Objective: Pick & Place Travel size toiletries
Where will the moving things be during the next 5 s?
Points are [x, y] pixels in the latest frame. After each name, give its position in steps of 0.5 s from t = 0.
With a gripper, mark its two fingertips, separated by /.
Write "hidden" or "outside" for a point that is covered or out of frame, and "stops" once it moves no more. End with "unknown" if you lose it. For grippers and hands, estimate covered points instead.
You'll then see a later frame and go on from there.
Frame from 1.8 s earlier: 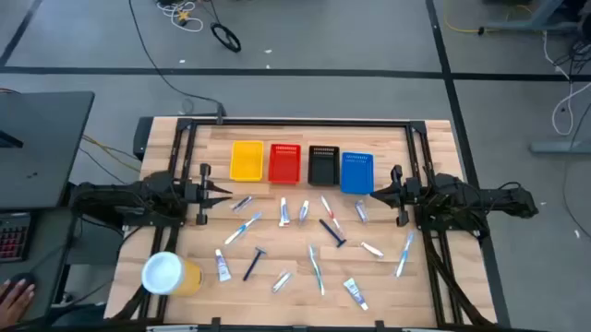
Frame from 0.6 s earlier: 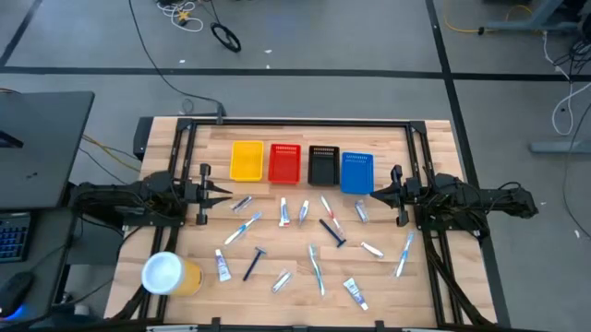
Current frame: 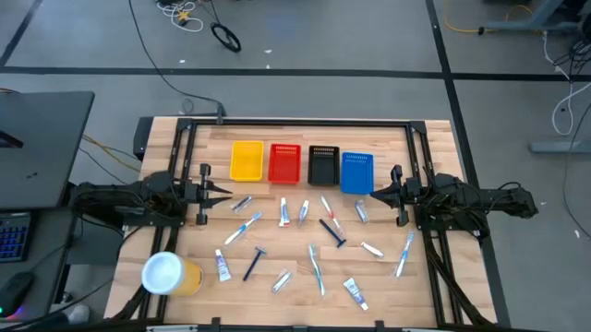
robot's left gripper: [232, 194]/[232, 198] [232, 194]/[232, 198] [232, 194]/[232, 198] [232, 194]/[232, 198] [232, 194]/[232, 198] [232, 194]/[232, 198] [232, 194]/[232, 198] [232, 194]/[232, 198] [232, 194]/[232, 198] [231, 192]/[230, 196] [233, 181]/[233, 185]

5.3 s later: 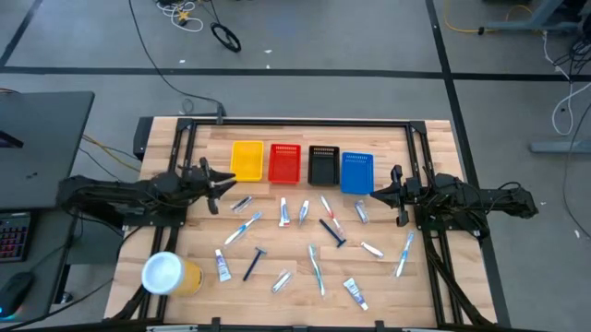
wrapped silver nail clipper: [242, 204] [242, 204] [242, 204] [243, 203] [247, 201] [256, 195] [259, 169] [251, 160] hidden hidden [248, 165]
robot's left gripper: [236, 176]/[238, 182] [240, 189]/[242, 196] [240, 195]/[243, 202] [243, 198]/[245, 204] [247, 199]/[248, 203] [260, 194]/[261, 198] [262, 163]/[264, 167] [245, 154]/[248, 157] [246, 154]/[249, 157] [247, 152]/[251, 158] [257, 150]/[262, 157]
robot's right gripper: [371, 195]/[371, 194] [371, 195]/[371, 194] [374, 189]/[373, 188] [385, 155]/[385, 155] [378, 153]/[379, 151] [373, 153]/[374, 151] [370, 155]/[371, 153] [357, 161]/[358, 158] [326, 165]/[327, 163] [311, 174]/[312, 171] [310, 177]/[311, 174]

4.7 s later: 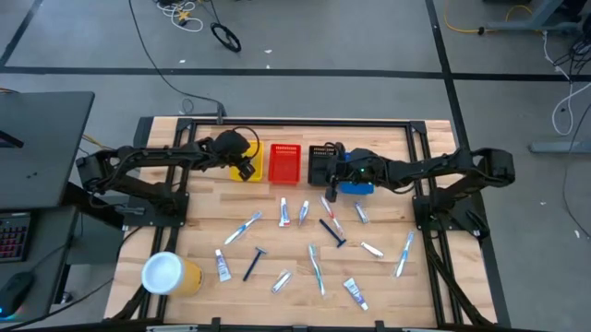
robot's left gripper: [247, 151]/[252, 158] [267, 148]/[271, 155] [274, 155]/[277, 164] [275, 158]/[277, 166] [275, 158]/[277, 166] [275, 158]/[277, 166] [275, 158]/[277, 166] [275, 158]/[278, 166] [277, 154]/[280, 161] [273, 190]/[274, 197] [254, 211]/[257, 219]
robot's right gripper: [309, 172]/[310, 169] [310, 181]/[310, 179] [304, 182]/[304, 179] [304, 180]/[304, 177] [303, 179]/[304, 175] [303, 181]/[303, 175] [304, 184]/[306, 174] [308, 193]/[311, 185] [309, 186]/[312, 178] stops

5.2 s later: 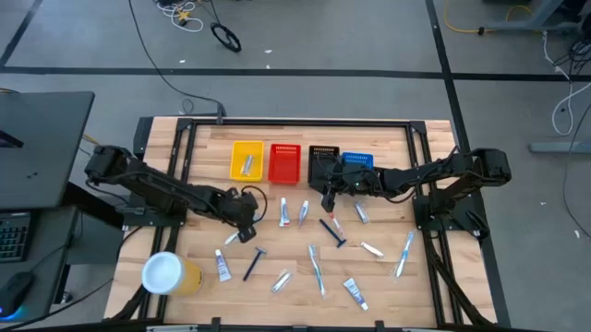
blue and white toothbrush: [243, 228] [243, 229] [254, 219] [288, 164] stops
robot's left gripper: [251, 214]/[255, 221] [251, 218]/[253, 225] [265, 212]/[266, 212] [299, 156]/[300, 157] [294, 148]/[294, 149] [291, 150]/[293, 152] [293, 151]/[297, 157] [277, 174]/[279, 181] [260, 216]/[260, 225] [239, 238]/[235, 246] [225, 252]/[219, 259]

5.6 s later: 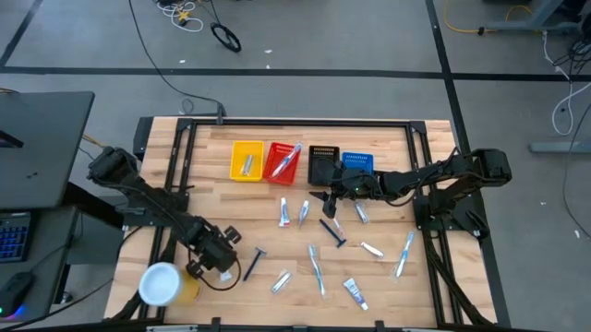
white and blue toothpaste tube: [223, 266] [227, 260] [244, 235] [244, 235] [244, 234] [249, 233] [256, 232] [280, 210] [311, 166] [327, 164] [324, 162]
robot's left gripper: [226, 259]/[219, 265] [229, 255]/[224, 259] [244, 232]/[241, 237] [248, 230]/[243, 236] [247, 226]/[238, 234] [251, 228]/[242, 235] [253, 229]/[249, 235] [286, 210]/[283, 215] [316, 162]/[316, 168] [332, 162]/[333, 168] [321, 159]/[323, 164]
robot's right gripper: [310, 193]/[313, 183] [310, 193]/[313, 183] [310, 193]/[313, 183] [310, 193]/[313, 183] [310, 193]/[313, 183] [309, 193]/[312, 183] [309, 193]/[312, 183] [336, 188]/[341, 179] [346, 187]/[352, 178] stops

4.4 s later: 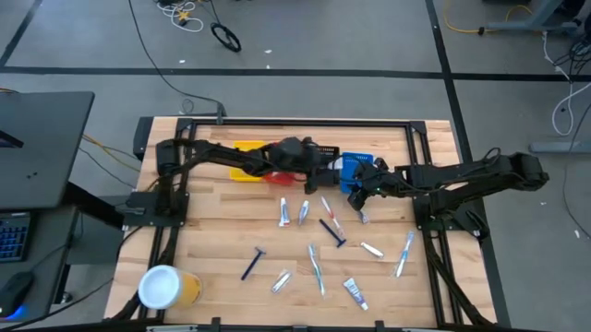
dark blue razor: [332, 233] [332, 233] [332, 233] [332, 233] [332, 233] [335, 232] [337, 231] [340, 229] [340, 229] [337, 226] [337, 213]
robot's left gripper: [330, 164]/[331, 169] [321, 159]/[323, 164] [320, 156]/[324, 165] [308, 157]/[311, 166] [283, 171]/[286, 180] [278, 173]/[282, 182] stops
robot's right gripper: [346, 186]/[352, 178] [346, 186]/[352, 178] [345, 186]/[351, 178] [344, 187]/[350, 179] [336, 211]/[340, 202] [325, 242]/[326, 231] [328, 234]/[330, 224] [336, 233]/[339, 223] [337, 230]/[339, 226] [333, 229]/[334, 227] [346, 173]/[348, 171]

